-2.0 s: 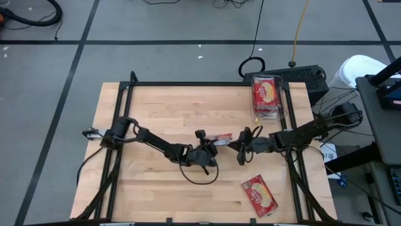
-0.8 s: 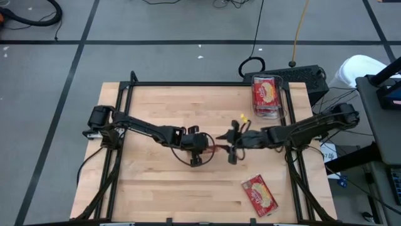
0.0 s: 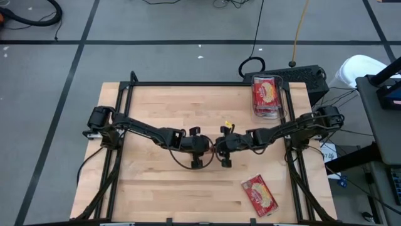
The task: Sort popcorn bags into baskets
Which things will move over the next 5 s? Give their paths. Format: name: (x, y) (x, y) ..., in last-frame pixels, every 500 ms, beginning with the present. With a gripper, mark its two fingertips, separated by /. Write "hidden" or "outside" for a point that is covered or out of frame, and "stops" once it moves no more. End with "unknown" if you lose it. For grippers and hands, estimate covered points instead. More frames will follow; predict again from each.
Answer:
red popcorn bag: (211, 149) (209, 139) (219, 122) (221, 117) (217, 122) (211, 123) (209, 127) (207, 131) (211, 134) (221, 126) (245, 102)
robot's left gripper: (207, 148)/(207, 150) (187, 130)/(190, 136) (196, 135)/(200, 142) (215, 129)/(219, 138) (218, 124)/(220, 135) (219, 130)/(219, 132) (215, 137)/(215, 137) (204, 141)/(204, 141) (205, 144)/(206, 144) (207, 141)/(207, 146) (205, 139)/(207, 148)
robot's right gripper: (211, 151)/(211, 148) (218, 142)/(218, 141) (229, 125)/(229, 125) (233, 122)/(233, 121) (228, 125)/(228, 124) (220, 126)/(220, 125) (220, 130)/(221, 125) (222, 133)/(223, 127) (217, 138)/(217, 133) (224, 127)/(224, 127) (250, 106)/(251, 106)

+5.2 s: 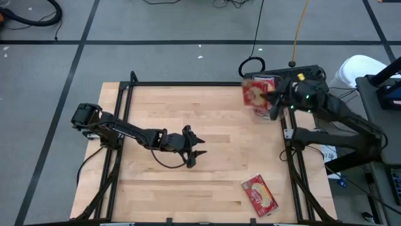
red popcorn bag: (255, 93) (261, 84) (263, 83) (263, 83) (240, 95) (221, 104) (219, 103) (217, 102) (211, 120) (209, 129) (210, 128)
robot's left gripper: (205, 142)/(207, 151) (206, 152)/(207, 162) (205, 159)/(205, 169) (205, 159)/(204, 170) (205, 160)/(205, 170) (203, 139)/(207, 149) (201, 113)/(207, 120) (200, 112)/(206, 119) (198, 123)/(202, 131) (198, 131)/(201, 139) (192, 123)/(197, 130)
robot's right gripper: (260, 95)/(260, 95) (265, 83)/(266, 83) (268, 82)/(268, 82) (268, 83)/(269, 83) (268, 85)/(269, 84) (257, 94)/(258, 93) (227, 111)/(228, 109) (214, 110)/(215, 109) (207, 128)/(208, 127) (219, 120)/(220, 118) (219, 130)/(220, 128)

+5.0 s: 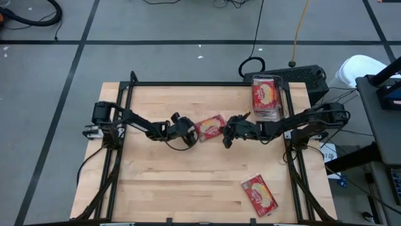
red popcorn bag: (210, 128) (209, 133) (208, 138) (207, 140) (207, 140) (206, 140) (209, 138) (216, 132) (243, 110) (269, 88) (270, 89)
robot's left gripper: (192, 123)/(197, 130) (194, 121)/(199, 129) (197, 133)/(200, 141) (189, 126)/(193, 133) (200, 140)/(202, 148) (198, 140)/(200, 148) (199, 140)/(201, 148) (200, 136)/(202, 145) stops
robot's right gripper: (219, 130)/(220, 128) (217, 127)/(218, 126) (211, 145)/(212, 144) (213, 141)/(213, 140) (217, 142)/(219, 141) (208, 145)/(212, 140) (209, 141)/(210, 139) (218, 133)/(218, 133) (253, 100)/(253, 100) (271, 94)/(271, 94) (274, 94)/(274, 94)

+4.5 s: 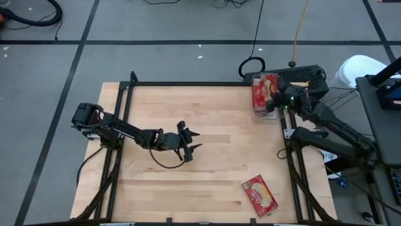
red popcorn bag: (269, 88) (270, 89) (272, 91) (271, 92) (268, 93) (255, 98) (238, 102) (221, 105) (207, 123) (202, 130) (200, 129)
robot's left gripper: (200, 135)/(202, 144) (200, 136)/(202, 145) (200, 136)/(203, 145) (200, 135)/(203, 144) (202, 135)/(204, 144) (201, 133)/(204, 143) (205, 117)/(209, 124) (218, 114)/(221, 121) (194, 122)/(196, 131) (190, 120)/(193, 128) (188, 125)/(191, 132)
robot's right gripper: (271, 94)/(271, 94) (274, 94)/(274, 94) (274, 94)/(276, 93) (272, 94)/(275, 93) (270, 94)/(276, 92) (263, 94)/(268, 91) (255, 107)/(259, 104) (242, 113)/(246, 109) (243, 123)/(246, 119) (225, 142)/(226, 136) (218, 140)/(217, 134)

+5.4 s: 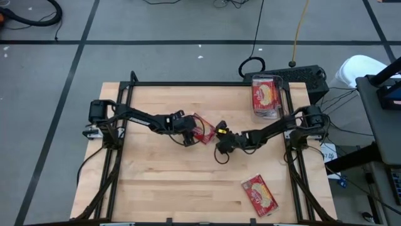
red popcorn bag: (200, 129) (202, 129) (203, 130) (203, 129) (202, 136) (202, 136) (202, 141) (203, 154) (201, 157) (205, 153) (216, 134)
robot's left gripper: (190, 126)/(193, 133) (191, 126)/(193, 134) (194, 126)/(196, 134) (192, 125)/(195, 133) (199, 135)/(201, 146) (199, 131)/(202, 139) (204, 141)/(203, 143) (202, 161)/(202, 161) (199, 163)/(199, 163) (203, 160)/(203, 160) (202, 148)/(203, 154)
robot's right gripper: (215, 135)/(214, 131) (217, 139)/(214, 134) (216, 136)/(214, 132) (214, 132)/(214, 132) (212, 135)/(212, 135) (209, 139)/(209, 139) (216, 144)/(217, 141) (218, 156)/(219, 152) (214, 162)/(214, 156) (210, 155)/(209, 151) (214, 137)/(214, 137)

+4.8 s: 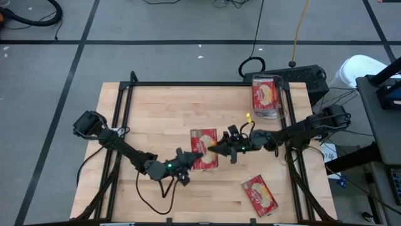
red popcorn bag: (204, 149) (232, 110) (257, 98) (265, 97) (269, 95) (274, 92) (277, 91) (277, 93) stops
robot's left gripper: (204, 155)/(203, 156) (196, 133)/(203, 143) (200, 128)/(205, 135) (202, 129)/(206, 135) (203, 127)/(207, 133) (205, 130)/(208, 137) stops
robot's right gripper: (209, 148)/(208, 148) (235, 112)/(235, 111) (259, 99)/(259, 99) (272, 97)/(273, 97) (271, 96)/(272, 96) (280, 91)/(280, 90) (276, 88)/(276, 88) (282, 89)/(282, 89) (281, 91)/(282, 91) (280, 89)/(285, 87) (262, 101)/(266, 99)

